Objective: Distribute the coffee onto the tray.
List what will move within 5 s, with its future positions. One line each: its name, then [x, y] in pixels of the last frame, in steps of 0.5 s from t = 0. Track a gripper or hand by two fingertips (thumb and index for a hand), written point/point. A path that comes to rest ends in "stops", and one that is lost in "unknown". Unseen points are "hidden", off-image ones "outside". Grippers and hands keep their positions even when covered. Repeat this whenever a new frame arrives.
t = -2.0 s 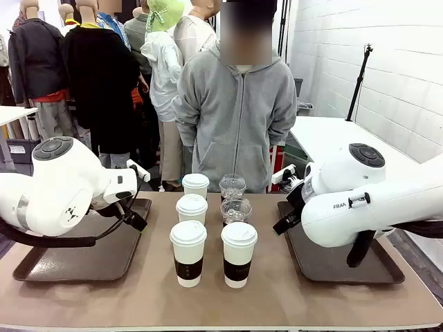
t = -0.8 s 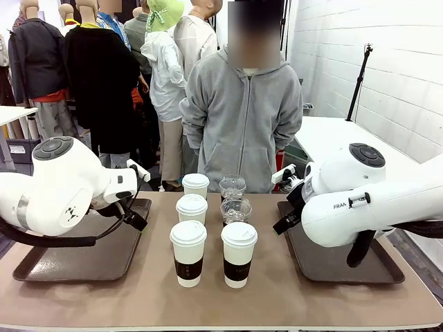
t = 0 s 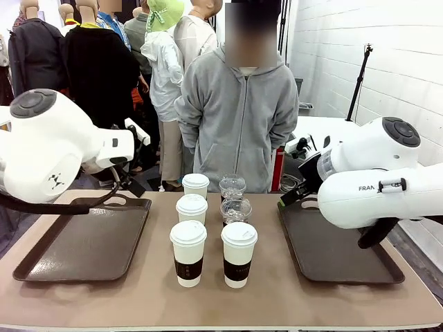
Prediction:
white lidded paper cup with black sleeve: [192, 221] [192, 221] [192, 221] [192, 221] [192, 221] [192, 221] [192, 221] [192, 221] [192, 221] [190, 213] [179, 183]
hand on the left: outside outside outside outside [174, 189]/[167, 193] [156, 169]/[142, 167] [181, 170]/[159, 173] [207, 190]/[183, 205] [207, 198]/[188, 213] [206, 192]/[188, 206] [196, 161]/[176, 168]
robot's left gripper: [147, 196]/[125, 178] [144, 178]/[123, 160] [136, 170]/[120, 156] [129, 166]/[114, 152] stops
robot's right gripper: [304, 190]/[282, 201] [305, 180]/[284, 189] [318, 173]/[301, 180] [317, 175]/[301, 182] [317, 175]/[302, 181] [317, 175]/[302, 181] [317, 175]/[302, 181] [317, 175]/[302, 181] [317, 175]/[302, 181] [317, 175]/[302, 181] [313, 164]/[300, 172]

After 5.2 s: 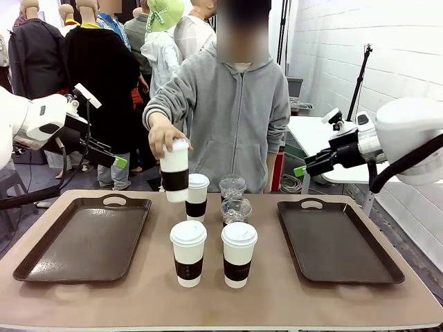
white lidded paper cup with black sleeve: [174, 170] [154, 164] [113, 170] [85, 184] [71, 202] [66, 209] [63, 214] stops
hand on the left: [192, 148]/[170, 151] [168, 145]/[144, 150] [127, 149]/[104, 155] [99, 167]/[73, 168] [85, 188]/[53, 184] [82, 195]/[47, 189] [85, 199]/[43, 189] [155, 194]/[135, 194] [197, 191]/[190, 198] stops
hand on the right: [263, 193]/[266, 199] [262, 193]/[265, 199] [262, 193]/[265, 199] [261, 191]/[264, 197] [259, 189]/[262, 195] [259, 187]/[262, 193] [259, 186]/[262, 192] [264, 190]/[267, 196] [270, 193]/[273, 200] stops
robot's right gripper: [305, 162]/[296, 172] [295, 170]/[288, 181] [296, 169]/[289, 180] [299, 168]/[293, 179] [289, 179]/[285, 191] [271, 185]/[267, 198] [271, 185]/[267, 197] [270, 185]/[266, 198] [262, 194]/[259, 206] [257, 198]/[255, 210] [250, 199]/[247, 210]

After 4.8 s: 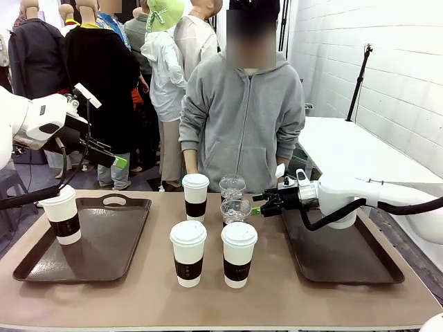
white lidded paper cup with black sleeve: [196, 198] [196, 198] [196, 198] [196, 198] [196, 198] [196, 198] [196, 198] [199, 191] [196, 179] [154, 169] [104, 171]
clear plastic cup of iced coffee: [233, 198] [233, 198] [233, 198] [232, 198] [232, 197] [231, 197] [231, 197] [230, 197] [230, 196] [235, 183] [246, 171]
hand on the left: [197, 193]/[192, 201] [191, 192]/[184, 198] [184, 191]/[177, 195] [181, 187]/[171, 193] [192, 174]/[171, 192] [201, 165]/[173, 191] [205, 173]/[187, 189] [206, 168]/[195, 181] [200, 157]/[193, 170] [162, 147]/[145, 159] [118, 153]/[94, 154]
hand on the right: [273, 195]/[277, 201] [269, 194]/[273, 201] [265, 194]/[268, 200] [260, 193]/[264, 199] [255, 193]/[258, 199] [250, 192]/[252, 199] stops
robot's right gripper: [254, 200]/[251, 211] [246, 197]/[243, 208] [244, 198]/[241, 209] [238, 199]/[236, 209] [233, 200]/[231, 210] [234, 201]/[230, 212] [233, 202]/[229, 212] [232, 202]/[228, 210] [231, 201]/[228, 208] [235, 186]/[231, 192] [246, 176]/[243, 182]

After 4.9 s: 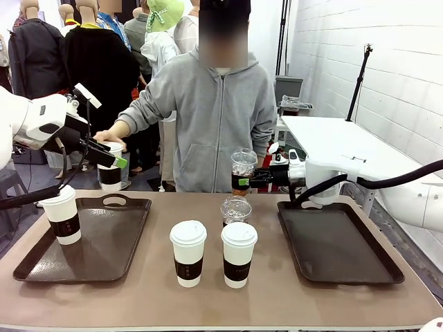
white lidded paper cup with black sleeve: [109, 167] [80, 188] [78, 191] [76, 194] stops
clear plastic cup of iced coffee: [242, 172] [263, 170] [271, 172] [279, 173] [292, 176] [307, 180] [317, 188] [321, 197] [320, 201] stops
hand on the left: [125, 148]/[102, 149] [92, 174]/[64, 173] [108, 162]/[87, 162] [125, 151]/[110, 151] [151, 160]/[141, 162] [184, 183]/[177, 187] [191, 192]/[185, 197] [190, 193]/[183, 199] [192, 190]/[184, 196] [191, 191]/[184, 197] [181, 187]/[173, 192]
hand on the right: [251, 191]/[253, 197] outside outside [253, 191]/[255, 197] [258, 192]/[260, 198] [266, 193]/[269, 200] [270, 195]/[272, 202] [269, 197]/[272, 203] [269, 196]/[271, 202] stops
robot's right gripper: [243, 176]/[240, 182] [262, 175]/[260, 181] [281, 175]/[282, 182] [281, 178]/[283, 184] [287, 180]/[288, 187] [305, 184]/[307, 190] [316, 194]/[318, 200] [320, 201]/[322, 208] [317, 205]/[319, 212] [317, 206]/[320, 214] [322, 206]/[325, 216]

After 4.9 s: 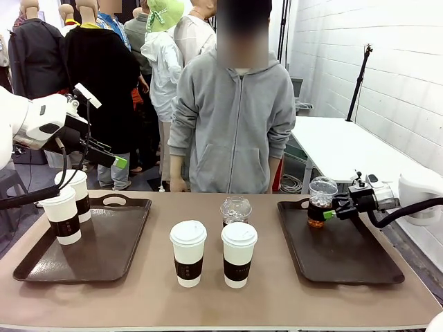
white lidded paper cup with black sleeve: [188, 252] [188, 252] [188, 252] [188, 252] [188, 252] [195, 227] [176, 183] [117, 190] [86, 210] [58, 228] [48, 234]
hand on the left: [186, 190]/[178, 196] [163, 174]/[156, 178] [163, 177]/[132, 189] [195, 205]/[139, 228] [209, 229]/[179, 237] [208, 197]/[186, 212] [188, 156]/[167, 173] [134, 171]/[102, 174] [104, 192]/[68, 195] [76, 211]/[38, 212] [78, 215]/[41, 216]
hand on the right: [266, 195]/[269, 201] [264, 194]/[267, 201] [262, 192]/[264, 199] [259, 189]/[262, 195] outside outside [261, 190]/[264, 196] [260, 190]/[263, 196] [259, 189]/[262, 195] stops
robot's right gripper: [321, 206]/[324, 216] [330, 206]/[332, 216] [338, 205]/[340, 215] [338, 205]/[340, 215] [338, 195]/[341, 204] [339, 174]/[343, 185] [343, 156]/[349, 169] [335, 140]/[344, 154] [332, 140]/[346, 153] [340, 144]/[356, 157] [346, 152]/[363, 164]

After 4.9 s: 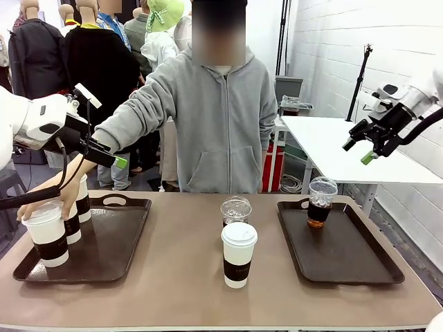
hand on the left: [66, 218]/[26, 219] [128, 202]/[102, 205] [190, 186]/[179, 192] [193, 197]/[185, 202] [194, 198]/[187, 203] [193, 197]/[186, 202] [194, 195]/[187, 200] [193, 195]/[186, 200] [190, 196]/[183, 202] [187, 197]/[180, 203] [186, 197]/[179, 203]
hand on the right: [256, 186]/[259, 192] [261, 189]/[263, 195] [265, 192]/[268, 198] [271, 195]/[274, 201] [272, 196]/[275, 202] [271, 196]/[274, 203] [268, 195]/[271, 201] [265, 193]/[268, 199] [263, 192]/[267, 198] [255, 182]/[259, 192] [243, 156]/[245, 168]
robot's right gripper: [346, 151]/[363, 163] [339, 162]/[351, 175] [344, 156]/[356, 169] [344, 156]/[356, 168] [343, 157]/[353, 170] [337, 169]/[344, 181] [324, 184]/[329, 199] [318, 193]/[323, 208] [319, 193]/[324, 208] [319, 198]/[324, 213] [313, 214]/[318, 228]

